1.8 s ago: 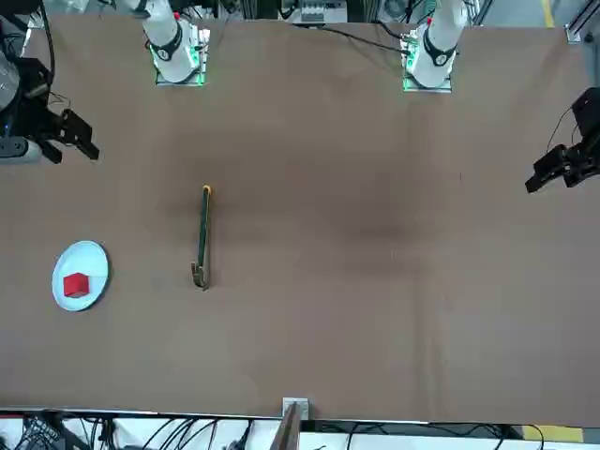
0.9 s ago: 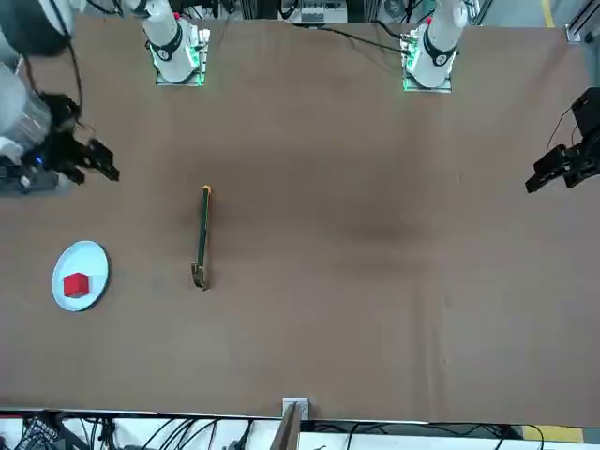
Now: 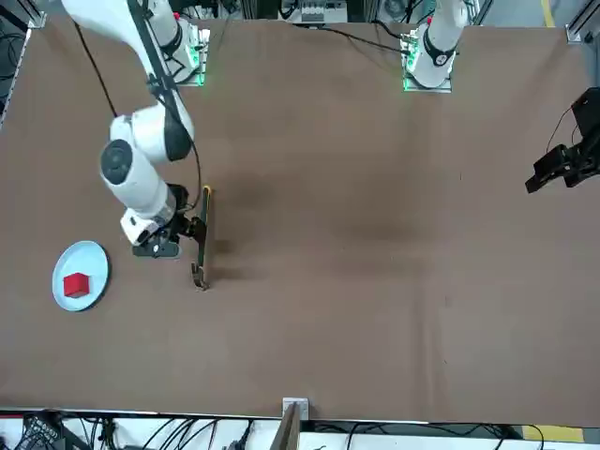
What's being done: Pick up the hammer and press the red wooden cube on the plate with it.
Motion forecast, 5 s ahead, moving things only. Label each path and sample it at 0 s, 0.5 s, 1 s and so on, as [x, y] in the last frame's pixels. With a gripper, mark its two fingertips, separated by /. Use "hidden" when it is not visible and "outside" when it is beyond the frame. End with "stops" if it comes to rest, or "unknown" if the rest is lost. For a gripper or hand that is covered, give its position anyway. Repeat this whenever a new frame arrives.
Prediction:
claw hammer with green and yellow handle: [202, 240] [202, 240] [202, 240] [202, 240] [203, 240] [188, 241] [124, 235] [68, 228] [70, 230] [72, 237] [65, 240]
left gripper: [203, 241]/[178, 243] [210, 252]/[187, 253] [209, 256]/[189, 256] [209, 260]/[192, 259] [206, 260]/[195, 260] [190, 263]/[180, 262] [127, 259]/[116, 258] [73, 251]/[62, 250] [74, 253]/[63, 251] [75, 260]/[65, 257] [68, 264]/[58, 261]

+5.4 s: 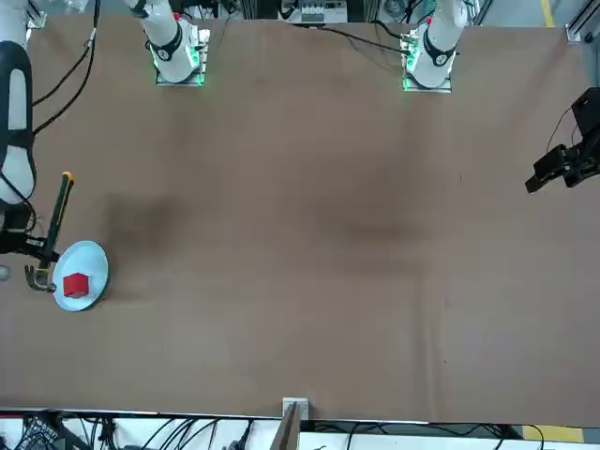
claw hammer with green and yellow handle: [52, 235] [78, 242] [64, 240] [64, 240] [70, 241] [88, 242] [142, 240] [195, 239] stops
left gripper: [57, 260]/[46, 257] [81, 262]/[70, 260] [67, 262]/[56, 260] [68, 262]/[56, 260] [74, 262]/[63, 260] [92, 261]/[81, 260] [145, 260]/[135, 259] [199, 258]/[189, 258] [206, 260]/[197, 259] [204, 260]/[194, 260] [204, 260]/[190, 260]

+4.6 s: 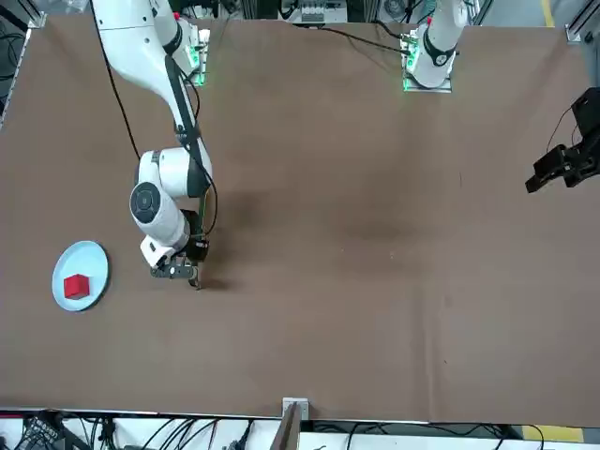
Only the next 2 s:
left gripper: [203, 260]/[193, 260] [204, 260]/[188, 260] [204, 261]/[181, 260] [166, 247]/[137, 247] [132, 222]/[99, 225]

